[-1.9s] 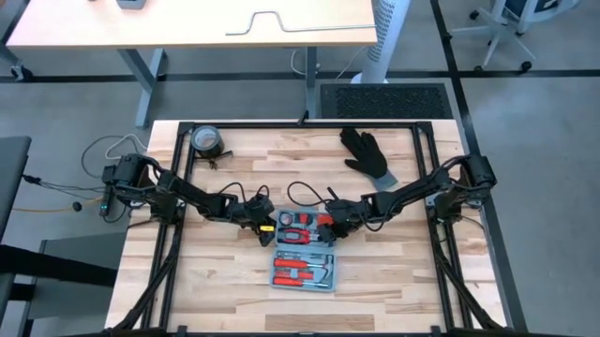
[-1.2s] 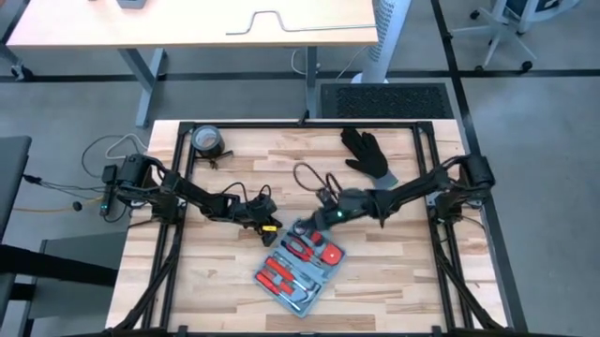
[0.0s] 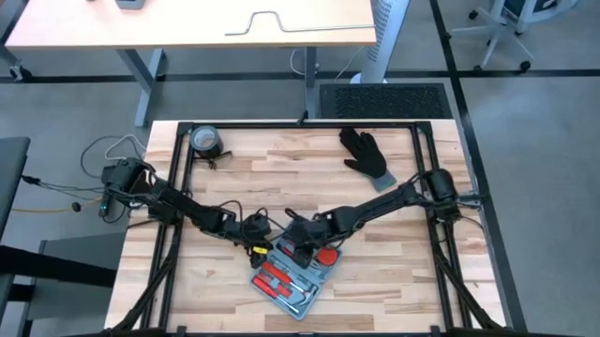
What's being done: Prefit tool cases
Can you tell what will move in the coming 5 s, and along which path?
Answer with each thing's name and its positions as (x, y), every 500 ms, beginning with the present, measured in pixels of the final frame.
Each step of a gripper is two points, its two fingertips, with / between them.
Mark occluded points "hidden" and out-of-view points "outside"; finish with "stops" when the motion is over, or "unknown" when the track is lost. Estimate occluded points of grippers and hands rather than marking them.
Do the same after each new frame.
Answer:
blue-grey open tool case: (296, 271) (300, 259) (306, 258) (310, 259) (313, 262) (317, 262) (320, 266) (321, 264) (323, 256) (325, 253) (328, 252)
red-handled pliers: (299, 255) (304, 244) (310, 242) (311, 244) (311, 247) (312, 248) (311, 254) (312, 252) (312, 246) (310, 241) (308, 237)
red tape measure: (326, 256) (328, 239) (336, 241) (339, 240) (341, 238) (337, 233) (329, 233) (330, 231) (331, 222) (333, 219) (335, 219)
left gripper: (255, 268)/(272, 250) (257, 270)/(272, 249) (256, 270)/(273, 248) (258, 276)/(276, 255) (260, 282)/(280, 263) (266, 289)/(286, 269) (269, 296)/(290, 277) (271, 292)/(290, 272) (274, 288)/(293, 266) (276, 284)/(295, 261) (279, 280)/(299, 257)
right gripper: (292, 256)/(305, 268) (290, 251)/(304, 261) (308, 253)/(319, 266) (320, 252)/(328, 265) (331, 250)/(336, 263) (332, 242)/(337, 255) (333, 239)/(338, 252) (328, 243)/(335, 253) (318, 243)/(326, 249) (313, 240)/(323, 246) (310, 234)/(323, 245)

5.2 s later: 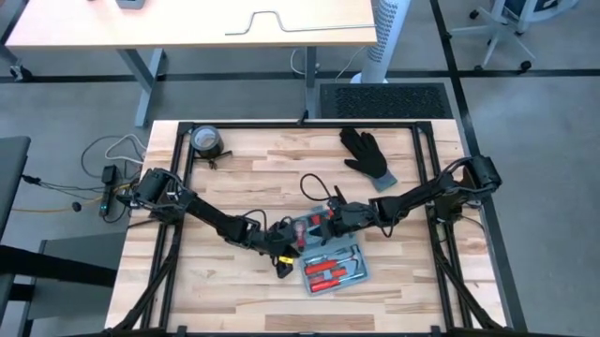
blue-grey open tool case: (329, 252) (319, 246) (303, 244) (299, 242) (299, 242) (305, 245) stops
red-handled pliers: (307, 235) (302, 227) (288, 216) (280, 200) (287, 183) (313, 168) (308, 176) (311, 177) (314, 177) stops
red tape measure: (337, 219) (323, 212) (299, 208) (294, 208) (294, 208) (297, 212) (298, 212) stops
left gripper: (280, 278)/(300, 255) (281, 270)/(301, 247) (271, 260)/(289, 241) (266, 247)/(282, 229) (265, 239)/(279, 223) (267, 245)/(283, 226) (267, 245)/(283, 226) (279, 226)/(293, 210) (290, 206)/(302, 194) (294, 196)/(305, 186) (270, 225)/(283, 211)
right gripper: (309, 232)/(323, 244) (301, 225)/(310, 233) (286, 219)/(297, 229) (280, 208)/(289, 217) (285, 191)/(292, 197) (307, 166)/(313, 177) (316, 169)/(321, 183) (318, 165)/(323, 179) (320, 160)/(325, 174) (322, 162)/(327, 176) (324, 189)/(330, 203)

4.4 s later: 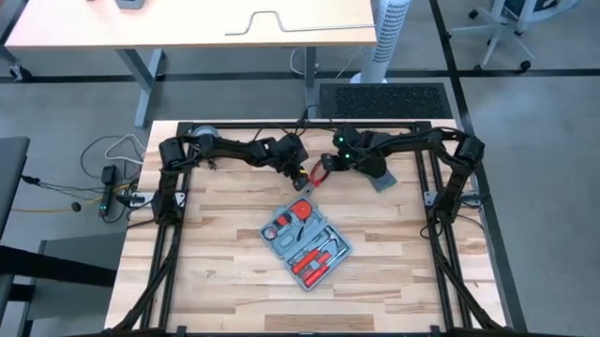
blue-grey open tool case: (306, 243) (306, 243) (306, 243) (308, 248) (311, 256) (311, 256) (311, 256) (311, 256) (311, 256) (312, 257) (309, 262)
red tape measure: (302, 210) (302, 210) (302, 210) (310, 215) (322, 224) (322, 224) (322, 224) hidden (322, 224) hidden hidden
left gripper: (299, 190)/(309, 181) (275, 219)/(287, 206) (251, 248)/(265, 231) (251, 262)/(264, 244) (267, 266)/(277, 251) (251, 261)/(263, 251) (236, 251)/(250, 245) stops
right gripper: (322, 156)/(326, 170) (323, 184)/(329, 198) (325, 211)/(333, 225) (331, 233)/(338, 247) (338, 253)/(345, 267) (328, 251)/(334, 266) (298, 239)/(303, 252) (297, 243)/(307, 260) (299, 236)/(306, 250) (295, 241)/(301, 254) (297, 243)/(306, 260)

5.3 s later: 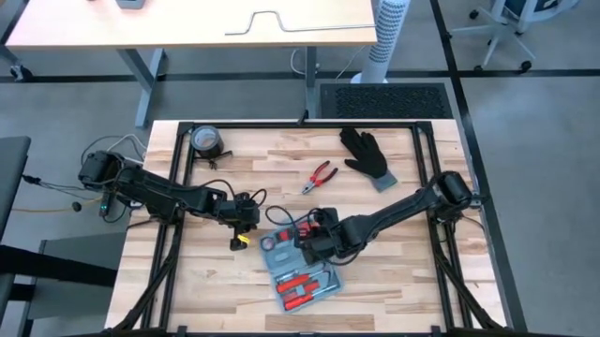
red tape measure: (310, 231) hidden hidden hidden hidden (290, 232) (290, 214) (295, 176) (312, 146) (306, 153) (305, 156)
right gripper: (295, 242)/(308, 263) (292, 239)/(302, 257) (289, 236)/(296, 250) (285, 246)/(292, 260) (287, 246)/(293, 260) (281, 241)/(288, 253) (280, 219)/(287, 233) (288, 176)/(295, 189) (304, 142)/(312, 155) (297, 149)/(305, 162) (292, 149)/(298, 161)

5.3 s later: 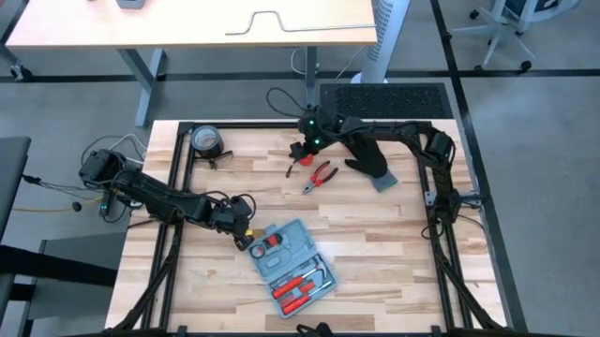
blue-grey open tool case: (292, 268) (292, 268) (292, 268) (292, 268) (292, 268) (292, 268) (292, 268) (292, 268) (292, 260) (294, 248) (298, 235)
left gripper: (241, 251)/(255, 239) (246, 252)/(260, 236) (245, 236)/(265, 214) (223, 226)/(256, 201) (208, 229)/(247, 206) (208, 236)/(246, 216) (209, 244)/(246, 227) (208, 247)/(246, 229) (210, 243)/(247, 223) (210, 235)/(245, 211) (197, 226)/(234, 196)
right gripper: (290, 147)/(294, 159) (281, 174)/(296, 185) (273, 203)/(297, 213) (271, 205)/(297, 226) (281, 209)/(304, 233) (297, 223)/(314, 244) (303, 228)/(317, 246) (299, 236)/(313, 254) (290, 234)/(301, 251) (282, 222)/(291, 237) (290, 212)/(298, 227)

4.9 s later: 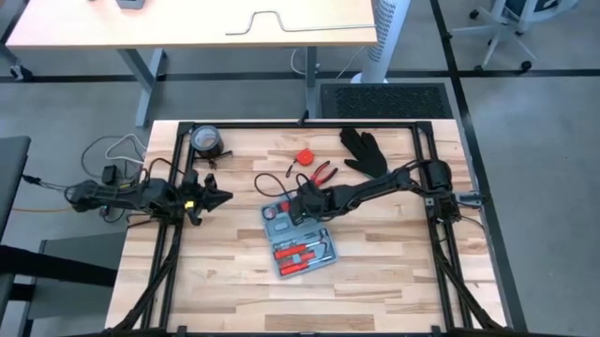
left gripper: (197, 226)/(233, 196) (200, 228)/(236, 199) (203, 230)/(239, 202) (209, 231)/(241, 207) (216, 233)/(244, 212) (223, 234)/(247, 216) (225, 233)/(247, 217) (230, 234)/(250, 218) (239, 236)/(256, 221) stops
right gripper: (288, 210)/(296, 225) (296, 220)/(305, 236) (305, 231)/(313, 247) (301, 223)/(310, 238) (295, 211)/(304, 224) (288, 198)/(298, 210) (285, 198)/(294, 210) stops

